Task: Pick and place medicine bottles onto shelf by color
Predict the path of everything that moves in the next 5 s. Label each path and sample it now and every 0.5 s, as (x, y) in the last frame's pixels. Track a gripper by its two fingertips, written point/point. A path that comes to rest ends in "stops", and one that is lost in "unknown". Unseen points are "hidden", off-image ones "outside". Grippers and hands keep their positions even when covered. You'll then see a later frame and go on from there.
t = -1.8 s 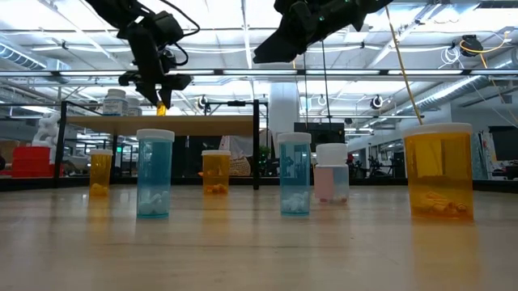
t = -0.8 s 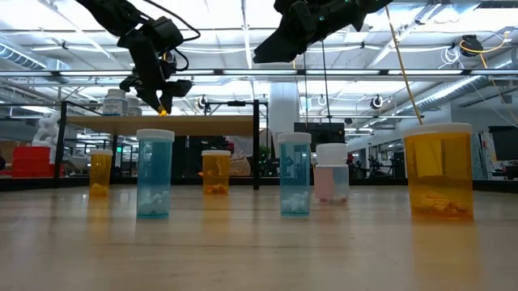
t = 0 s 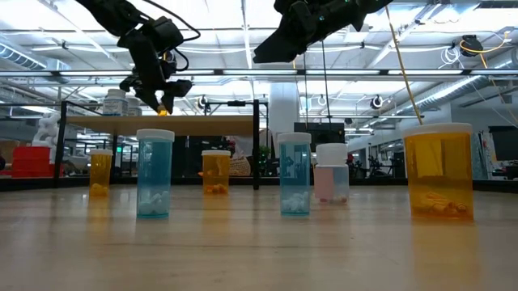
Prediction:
robot's left gripper: (160, 113)/(171, 114) (157, 87)/(171, 87) (167, 37)/(178, 33) (170, 20)/(173, 7) (145, 60)/(156, 51) (116, 98)/(137, 95) (98, 123)/(125, 123) (92, 135)/(120, 137) (90, 153)/(118, 155) (92, 153)/(119, 154) (95, 153)/(116, 154)
robot's right gripper: (256, 53)/(256, 61) (256, 53)/(256, 61) (254, 48)/(254, 59) (258, 36)/(254, 52) (269, 11)/(259, 34) outside/(255, 24) outside/(251, 18) outside/(251, 17) outside/(248, 23) outside/(246, 19) outside/(246, 19)

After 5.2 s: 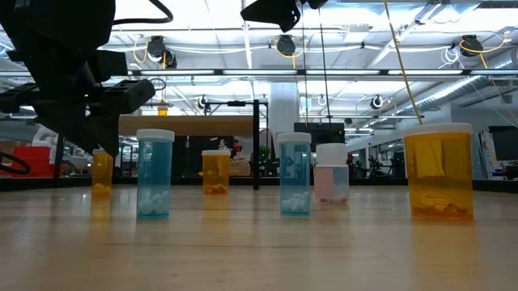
slim amber pill bottle: (102, 173) (104, 170) (115, 149) (134, 105) (151, 82) (155, 65) (145, 66) (150, 74) (153, 92) (153, 109) (152, 109)
robot's left gripper: (97, 153)/(114, 154) (97, 152)/(113, 154) (113, 131)/(128, 133) (135, 81)/(149, 83) (161, 62)/(173, 64) (154, 52)/(164, 54) (144, 57)/(153, 61) (155, 62)/(165, 65) (150, 78)/(160, 79) (150, 103)/(159, 104) (149, 104)/(159, 104)
robot's right gripper: outside/(246, 19) outside/(246, 19) outside/(246, 19) (263, 10)/(251, 32) (274, 1)/(263, 17) outside/(284, 8) (300, 20)/(293, 27) (318, 21)/(311, 30) (327, 23)/(319, 33) stops

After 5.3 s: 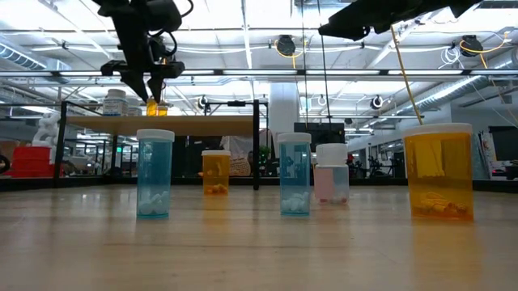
robot's left gripper: (148, 103)/(158, 103) (146, 98)/(159, 98) (156, 96)/(168, 97) (154, 95)/(169, 96) (157, 83)/(164, 86) (157, 97)/(154, 102) (155, 97)/(149, 103) (161, 99)/(153, 105) (157, 113)/(149, 120) (152, 117)/(147, 122) (157, 119)/(154, 122)
robot's right gripper: (327, 21)/(319, 31) (327, 21)/(319, 31) (327, 21)/(319, 31) (327, 21)/(319, 31) (318, 28)/(318, 33) (322, 44)/(320, 46) stops

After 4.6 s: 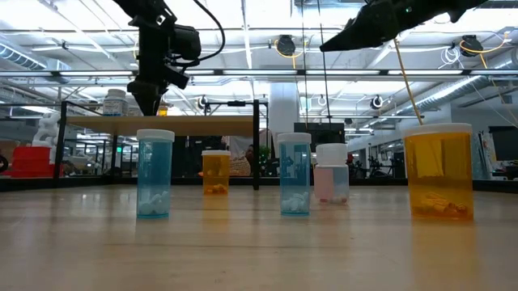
slim amber pill bottle: hidden hidden hidden (163, 107) (185, 83) hidden hidden hidden (284, 6) (285, 11) (286, 19)
robot's left gripper: (153, 118)/(148, 122) (157, 119)/(154, 122) (157, 119)/(155, 122) (165, 112)/(165, 115) (188, 84)/(190, 85) (237, 35)/(241, 31) outside outside outside (290, 1)/outside (283, 17)/(290, 5)
robot's right gripper: (323, 47)/(321, 48) (323, 47)/(321, 48) (323, 47)/(321, 48) (320, 45)/(319, 47) (291, 36)/(290, 44) (271, 38)/(273, 50) (271, 17)/(271, 33) (272, 9)/(272, 22) (273, 9)/(272, 17) (273, 18)/(272, 24) (275, 34)/(274, 39)

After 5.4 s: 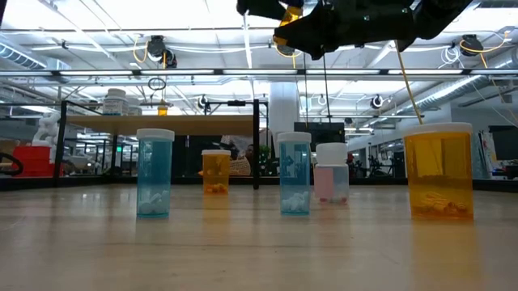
slim amber pill bottle: (287, 25) (287, 26) (287, 27) (282, 23) (260, 11) (225, 12) (197, 41) (169, 69) (151, 93) (150, 107) (152, 110)
robot's left gripper: (292, 19)/(302, 6) (300, 21)/(306, 12) (300, 21)/(304, 15) (297, 19)/(301, 14) (277, 0)/outside outside (206, 22)/(212, 19) (171, 60)/(178, 59) (151, 90)/(160, 90) (153, 103)/(163, 103) (154, 104)/(164, 105)
robot's right gripper: (275, 35)/(274, 40) (275, 36)/(274, 41) (275, 37)/(274, 41) (276, 38)/(274, 45) (279, 38)/(277, 47) (288, 33)/(285, 41) (289, 38)/(286, 44) (288, 44)/(286, 50) (288, 44)/(286, 50) (288, 48)/(287, 53) (288, 48)/(287, 53)

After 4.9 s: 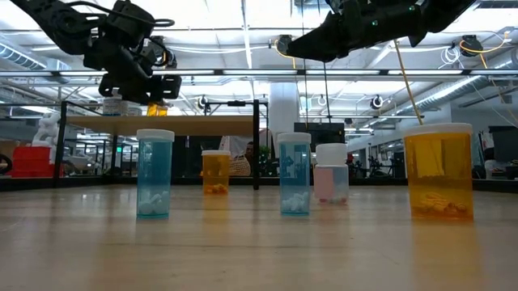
robot's left gripper: (155, 104)/(164, 104) (153, 107)/(162, 108) (151, 108)/(164, 108) (150, 104)/(168, 105) (152, 83)/(170, 83) (154, 39)/(169, 34) (159, 20)/(168, 12) outside (177, 3)/outside (181, 14)/outside (183, 19)/(186, 0)
robot's right gripper: (288, 48)/(287, 53) (288, 48)/(287, 53) (288, 48)/(287, 53) (288, 48)/(287, 53) (288, 48)/(287, 54) (288, 47)/(288, 54) (290, 45)/(289, 58) (297, 46)/(294, 61) (317, 60)/(308, 83) (321, 116)/(313, 129) (329, 126)/(318, 136)

